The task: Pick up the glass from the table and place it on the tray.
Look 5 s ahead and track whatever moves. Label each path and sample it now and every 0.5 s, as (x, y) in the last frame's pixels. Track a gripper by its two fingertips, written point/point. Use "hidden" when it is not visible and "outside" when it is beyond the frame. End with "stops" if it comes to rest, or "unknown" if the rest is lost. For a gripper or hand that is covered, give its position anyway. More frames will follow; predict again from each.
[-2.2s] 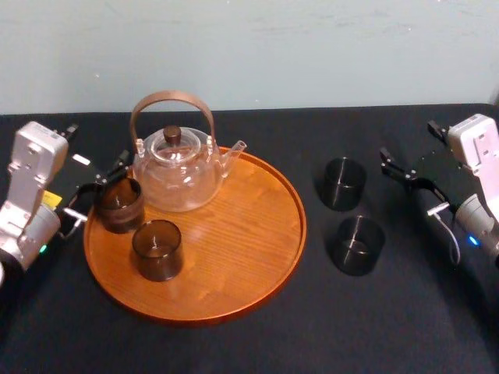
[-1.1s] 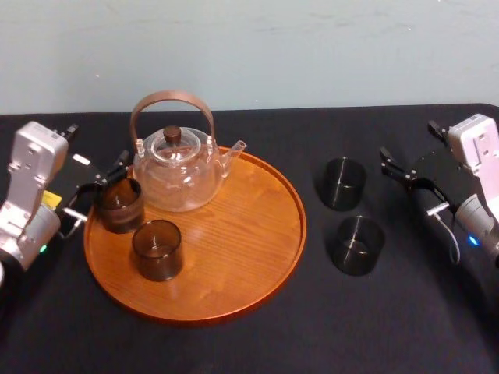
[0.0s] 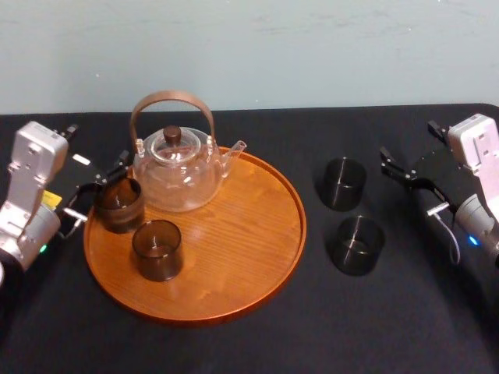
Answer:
robot's right gripper: (385, 148)/(430, 125) (385, 147)/(428, 125) (383, 155)/(426, 133) (382, 184)/(422, 159) (379, 229)/(413, 199) (377, 253)/(407, 220) (371, 261)/(401, 231) (364, 260)/(394, 233) (352, 255)/(382, 228) (342, 253)/(372, 226) (340, 253)/(369, 225)

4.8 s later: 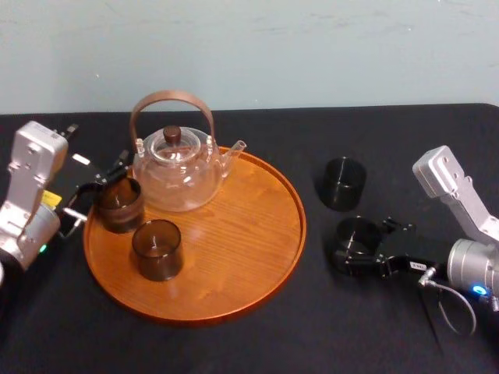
smoky glass cup: (358, 245) (356, 245) (357, 245) (349, 228) (317, 216) (267, 216) (242, 231) (238, 248) (239, 256) stops
robot's right gripper: (340, 253)/(369, 226) (341, 251)/(368, 226) (341, 251)/(368, 226) (340, 233)/(365, 206) (304, 220)/(326, 188) (251, 224)/(270, 188) (226, 241)/(244, 204) (225, 261)/(242, 225) (226, 267)/(244, 232) stops

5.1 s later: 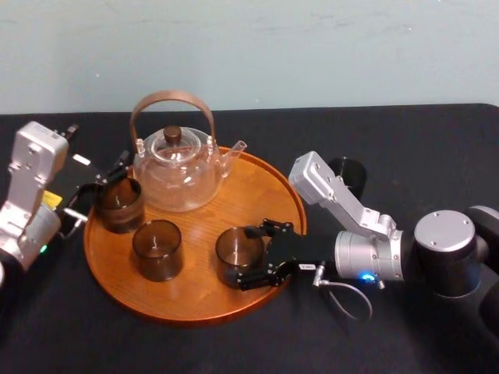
robot's right gripper: (227, 271)/(246, 232) (231, 268)/(250, 229) (256, 272)/(275, 233) (297, 266)/(318, 229) (334, 236)/(361, 208) (356, 214)/(387, 193) (355, 204)/(387, 185) (341, 199)/(373, 179) (329, 194)/(360, 174) (323, 188)/(354, 168) (324, 187)/(354, 169)

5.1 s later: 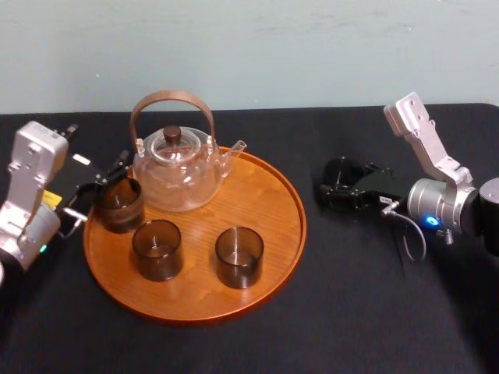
smoky glass cup: (343, 184) (343, 183) (337, 169) (310, 156) (281, 165) (262, 182) (262, 189) (262, 196) stops
robot's right gripper: (325, 187)/(353, 169) (325, 187)/(353, 169) (324, 175)/(352, 156) (294, 160)/(320, 137) (259, 168)/(283, 144) (245, 191)/(268, 165) (243, 200)/(266, 175) (246, 204)/(268, 179) stops

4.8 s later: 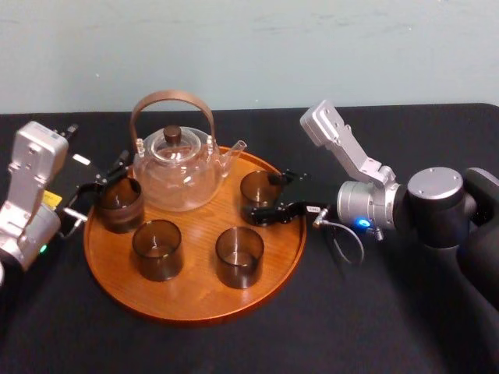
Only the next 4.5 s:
robot's right gripper: (245, 206)/(270, 179) (258, 206)/(282, 178) (294, 202)/(319, 173) (339, 164)/(373, 141) (368, 148)/(408, 131) (362, 177)/(401, 159) stops

